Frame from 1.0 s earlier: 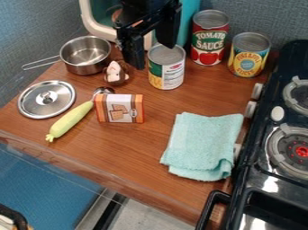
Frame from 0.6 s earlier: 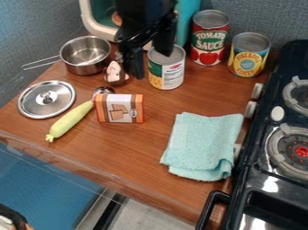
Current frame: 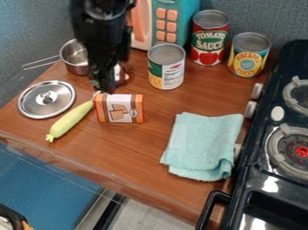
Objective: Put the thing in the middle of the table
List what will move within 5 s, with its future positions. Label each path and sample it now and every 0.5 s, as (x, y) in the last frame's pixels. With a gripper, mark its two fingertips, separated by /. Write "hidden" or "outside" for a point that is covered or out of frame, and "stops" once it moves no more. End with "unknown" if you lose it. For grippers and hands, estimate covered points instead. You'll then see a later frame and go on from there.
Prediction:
orange and white cracker box: (119, 109) (119, 109) (119, 109) (119, 109) (119, 110) (120, 111) (128, 94) (136, 72) (137, 73) (134, 80) (129, 88)
black robot gripper: (107, 92)/(123, 61) (108, 114)/(121, 84) (104, 115)/(116, 87) (100, 119)/(111, 94) (106, 116)/(111, 100) (109, 114)/(113, 103) (116, 97)/(121, 86) (125, 75)/(130, 65) (128, 70)/(133, 61) (128, 75)/(132, 67) (127, 84)/(130, 74)

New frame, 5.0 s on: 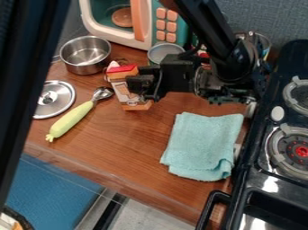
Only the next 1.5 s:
orange and white cracker box: (129, 88) (131, 90) (131, 93) (136, 95)
black robot gripper: (127, 84)/(130, 74) (131, 89)/(135, 79) (135, 95)/(140, 84) (138, 96)/(149, 78)

